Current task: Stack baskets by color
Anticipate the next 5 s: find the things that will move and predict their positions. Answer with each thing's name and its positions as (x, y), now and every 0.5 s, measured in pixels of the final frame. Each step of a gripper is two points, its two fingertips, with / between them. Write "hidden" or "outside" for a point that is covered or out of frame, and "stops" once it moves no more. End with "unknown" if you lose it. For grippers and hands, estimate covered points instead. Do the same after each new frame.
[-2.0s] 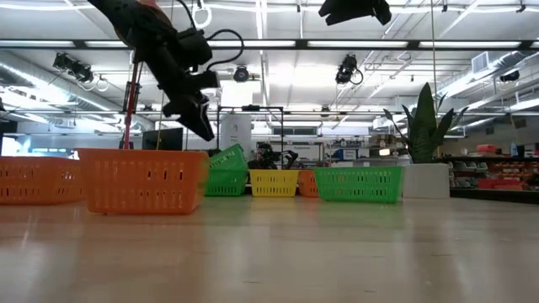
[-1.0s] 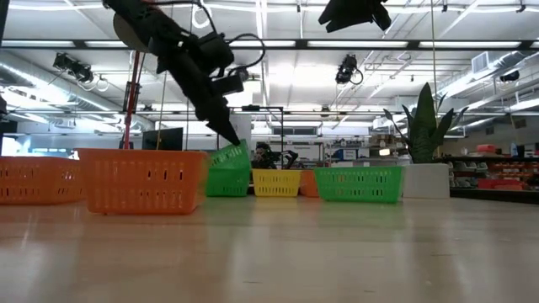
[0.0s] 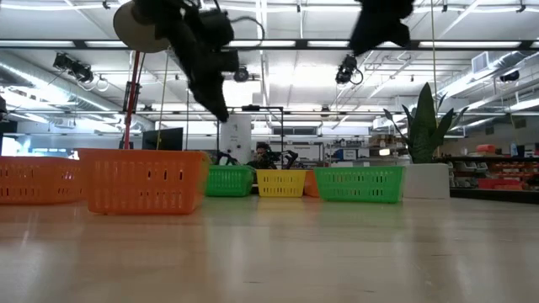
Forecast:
yellow plastic basket: hidden hidden hidden hidden hidden (461, 61) (297, 77) (277, 138) (281, 158) (280, 179) (280, 179)
robot's left gripper: (226, 120)/(227, 116) (211, 90)/(212, 84) (214, 82)/(214, 76) (214, 79)/(215, 72) (213, 77)/(215, 68) (196, 27)/(198, 18) (183, 19)/(185, 10) (182, 21)/(185, 13) (182, 22)/(185, 15) (181, 23)/(184, 15) (159, 27)/(161, 17)
robot's right gripper: (349, 48)/(353, 56) outside outside outside outside outside (282, 78)/(282, 78) (269, 146)/(269, 146) (273, 154)/(273, 153) (265, 128)/(266, 128) (263, 128)/(263, 128)

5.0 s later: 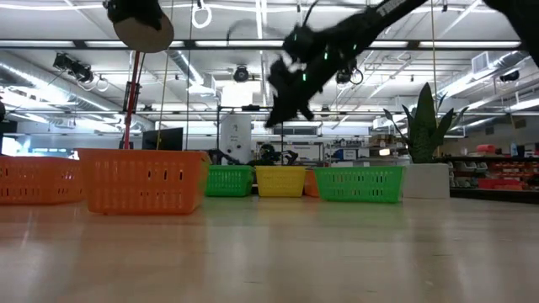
green plastic basket: (359, 183) (359, 183) (359, 183) (359, 183) (359, 183) (359, 183) (359, 183) (359, 183) (359, 183) (359, 183) (345, 169)
orange plastic basket: (142, 181) (142, 181) (142, 181) (157, 174) (230, 78) (302, 119) (324, 154) (329, 162) (331, 177) stops
robot's left gripper: (159, 27)/(161, 17) (104, 36)/(102, 26) (100, 37)/(101, 26) (110, 35)/(112, 24) (116, 36)/(118, 27) (140, 34)/(145, 27) (150, 30)/(156, 23) stops
robot's right gripper: (263, 128)/(263, 128) (221, 41)/(220, 45) (147, 96)/(148, 105) (145, 178)/(152, 176) (206, 64)/(206, 64) (314, 125)/(314, 125) (321, 160)/(321, 160) (325, 160)/(324, 159) (330, 139)/(330, 142) (417, 154)/(401, 158) (402, 181)/(392, 180)

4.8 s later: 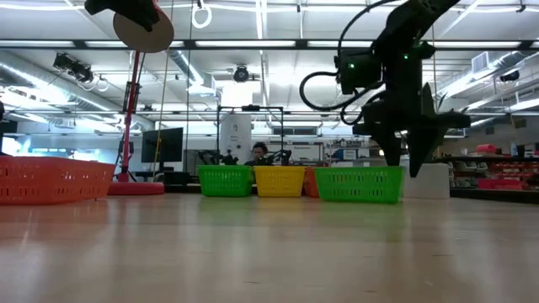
green plastic basket: (359, 183) (325, 148) (277, 158) (247, 178) (243, 182) (243, 182) (243, 182) (244, 180) (249, 169) (237, 151) (226, 150)
robot's left gripper: (153, 29)/(159, 22) (153, 26)/(158, 19) (151, 20)/(155, 12) (153, 22)/(156, 14) (170, 50)/(173, 44) (263, 77)/(266, 66) (246, 150)/(244, 143) (244, 176)/(249, 176) (250, 148)/(250, 148) (223, 114)/(222, 114) (222, 142)/(221, 142)
robot's right gripper: (413, 177)/(395, 177) (361, 148)/(360, 148) (289, 142)/(288, 142) (242, 176)/(241, 178) (271, 86)/(269, 95) (384, 62)/(388, 72) (408, 79)/(409, 86) (411, 83)/(410, 88) (431, 77)/(430, 84) (418, 74)/(420, 80) (404, 81)/(409, 85)

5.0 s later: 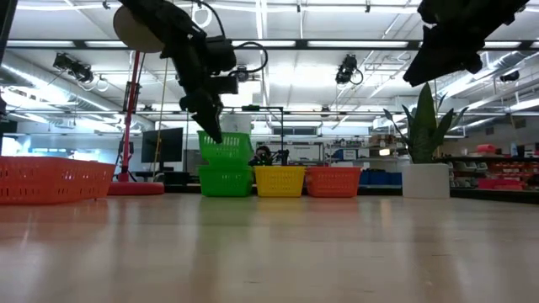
green plastic basket: (226, 150) (229, 155) (227, 163) (228, 161) (227, 168) (227, 175) (230, 176) (234, 176) stops
robot's left gripper: (222, 142)/(221, 142) (227, 149)/(226, 149) (229, 142)/(231, 141) (235, 149)/(236, 149) (235, 158)/(236, 157) (185, 151)/(191, 150) (199, 167)/(200, 167) (212, 167)/(213, 167) (204, 148)/(205, 148) (127, 131)/(127, 130) (23, 115)/(8, 113)
robot's right gripper: (404, 81)/(409, 85) (397, 88)/(403, 91) (396, 88)/(400, 91) (395, 90)/(399, 93) (394, 89)/(399, 92) (392, 87)/(396, 91) (391, 86)/(395, 90) (392, 86)/(396, 91) (394, 86)/(396, 91) (398, 99)/(396, 103) (389, 97)/(388, 102)

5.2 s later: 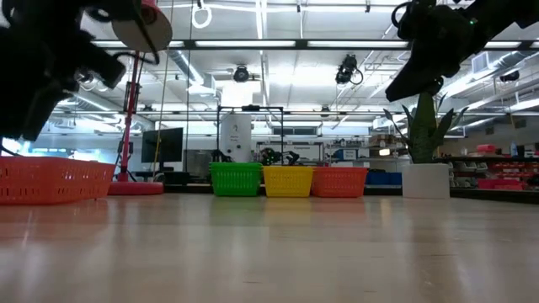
orange plastic basket: (45, 180) (44, 176) (42, 172) (211, 162) (342, 172) (387, 183) (388, 183) (388, 183) (379, 183) (363, 154) (361, 152)
robot's left gripper: (26, 140)/(7, 139) (45, 169)/(37, 171) (72, 167)/(71, 167) (246, 141)/(246, 140) (377, 147)/(379, 147) (389, 105)/(400, 92) (318, 100)/(323, 88) (316, 92)/(322, 86) (282, 49)/(288, 43) (245, 90)/(252, 82) (215, 104)/(220, 98)
robot's right gripper: (386, 95)/(386, 100) (384, 92)/(384, 98) (385, 68)/(384, 76) (407, 43)/(404, 51) (450, 74)/(446, 82) (460, 103)/(454, 112) (416, 123)/(408, 133) (403, 169)/(397, 171) (391, 168)/(390, 168) (383, 122)/(383, 122) (378, 112)/(378, 112)

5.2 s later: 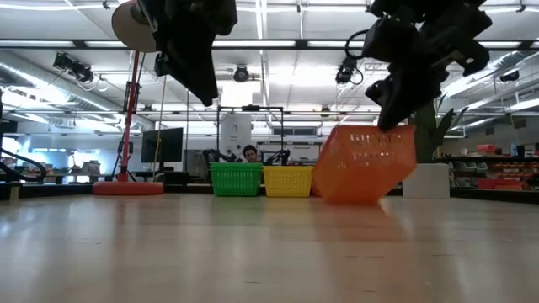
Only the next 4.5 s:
orange plastic basket: (365, 163) (365, 177) (345, 141) (330, 127) (335, 151) (339, 176) stops
robot's left gripper: (211, 103)/(216, 98) (196, 107)/(199, 102) (173, 97)/(176, 92) (176, 80)/(182, 77) (175, 81)/(183, 76) (175, 81)/(183, 77) (93, 50)/(102, 35) outside outside outside
robot's right gripper: (382, 129)/(381, 130) (385, 171)/(379, 172) (361, 132)/(361, 132) (336, 117)/(336, 117) (342, 156)/(341, 155) (342, 148)/(339, 146) (333, 129)/(334, 134) (322, 125)/(322, 129) (322, 121)/(321, 124) (323, 119)/(322, 122)

